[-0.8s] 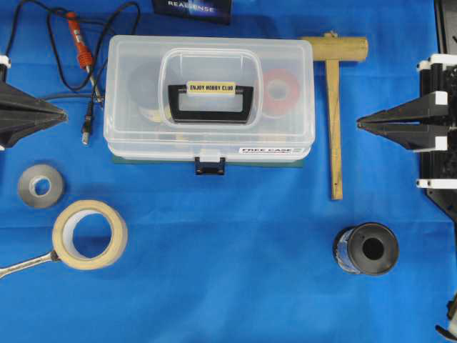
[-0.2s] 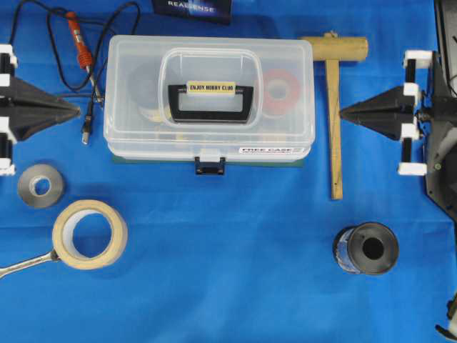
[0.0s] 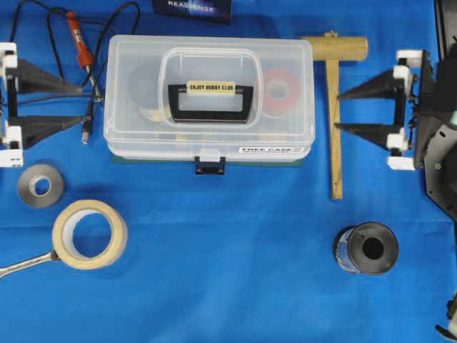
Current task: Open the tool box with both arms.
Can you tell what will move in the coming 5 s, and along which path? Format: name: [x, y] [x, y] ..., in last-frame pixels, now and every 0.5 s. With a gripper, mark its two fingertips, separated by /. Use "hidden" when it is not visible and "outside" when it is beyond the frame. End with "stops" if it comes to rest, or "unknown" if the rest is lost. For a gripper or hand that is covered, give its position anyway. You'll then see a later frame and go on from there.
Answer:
clear plastic tool box: [209, 99] [209, 99] [209, 99] [209, 98] [209, 95] [209, 91] [209, 86] [209, 81] stops
robot's left gripper: [80, 85]/[83, 120] [91, 85]/[98, 135] [111, 85]/[119, 134] [112, 84]/[120, 132] [106, 71]/[115, 122] [97, 53]/[110, 104] [86, 11]/[108, 63] outside/[110, 17] outside outside outside
robot's right gripper: [335, 130]/[340, 93] [319, 137]/[329, 92] [311, 132]/[321, 87] [308, 131]/[318, 86] [309, 124]/[320, 77] [314, 114]/[325, 65] [315, 80]/[333, 32] [315, 43]/outside [312, 2]/outside outside outside

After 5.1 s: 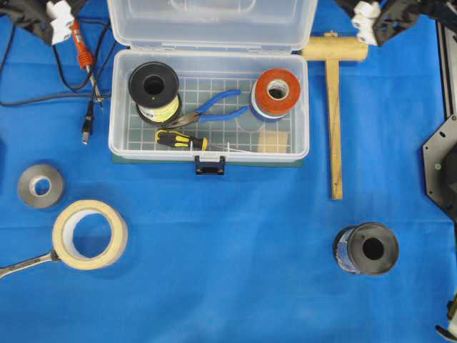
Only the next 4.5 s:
robot's left gripper: outside outside outside/[87, 52] [78, 75]/[83, 132] [49, 77]/[53, 136] [45, 99]/[45, 155] [46, 109]/[42, 165] [45, 106]/[43, 162] stops
robot's right gripper: outside outside [325, 62]/[348, 19] [311, 154]/[314, 104] [347, 153]/[349, 99] [365, 164]/[366, 113] [365, 167]/[367, 119] stops

